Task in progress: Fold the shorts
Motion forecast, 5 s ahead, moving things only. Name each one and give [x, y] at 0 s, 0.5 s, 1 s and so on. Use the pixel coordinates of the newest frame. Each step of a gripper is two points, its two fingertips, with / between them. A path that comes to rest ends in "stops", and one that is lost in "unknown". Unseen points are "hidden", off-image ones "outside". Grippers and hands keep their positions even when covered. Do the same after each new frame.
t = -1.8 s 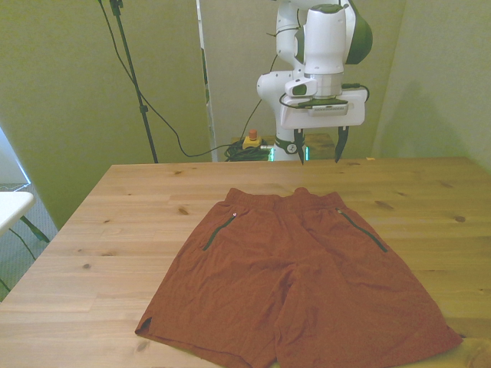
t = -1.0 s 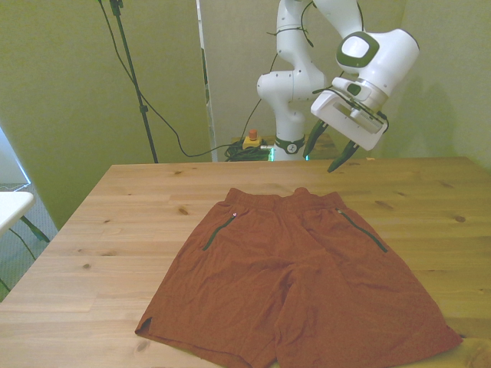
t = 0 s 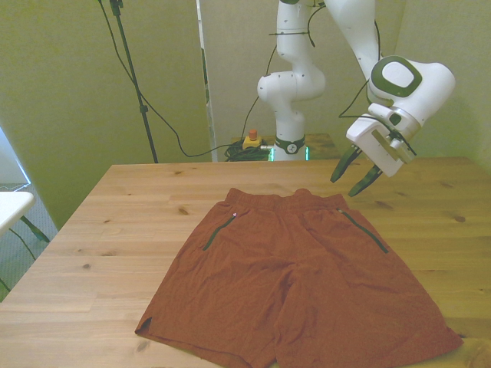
rust-orange shorts: [296, 287] [296, 287] [296, 287] [296, 287] [297, 287] [300, 283] [300, 271] [280, 265] [268, 267] [264, 270] [262, 271]
gripper: [335, 180]/[351, 193] [330, 183]/[347, 196] [323, 187]/[341, 200] [325, 193]/[338, 202] [333, 198]/[338, 201] [347, 191]/[347, 191] [325, 160]/[325, 160] [278, 148]/[278, 148] [235, 179]/[235, 179] [223, 194]/[223, 194] [220, 186]/[231, 189]

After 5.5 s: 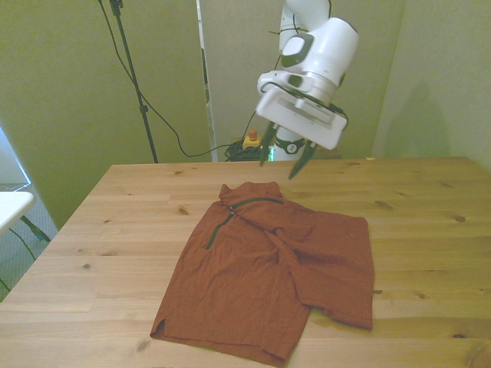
rust-orange shorts: [262, 271] [262, 271] [262, 271] [262, 271] [262, 271] [262, 271] [262, 271] [262, 271] [261, 273] [253, 276] [247, 278]
gripper: [265, 165]/[288, 175] [324, 193]/[343, 202] [346, 207]/[363, 214] [336, 213]/[356, 220] [335, 215]/[355, 223] [335, 218]/[352, 224] [338, 224]/[348, 227] [343, 229]/[344, 229] [335, 226]/[335, 226] [295, 224]/[295, 224] [257, 227]/[257, 227]

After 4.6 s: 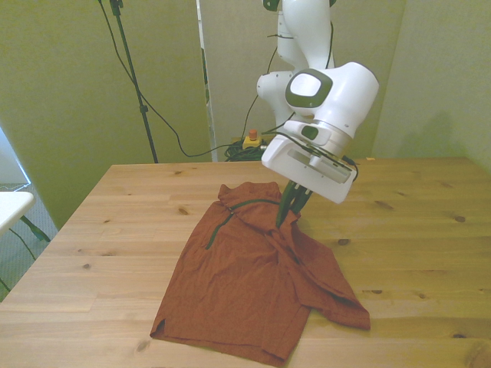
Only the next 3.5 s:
rust-orange shorts: [251, 277] [246, 278] [241, 279] [239, 279] [234, 274] [229, 277] [231, 279] [232, 281]
gripper: [283, 224]/[283, 224] [254, 227]/[254, 227] [227, 225]/[227, 225] [204, 235]/[204, 235] [169, 219]/[169, 219] [154, 226]/[156, 227] [135, 215]/[152, 224] [232, 189]/[266, 196]

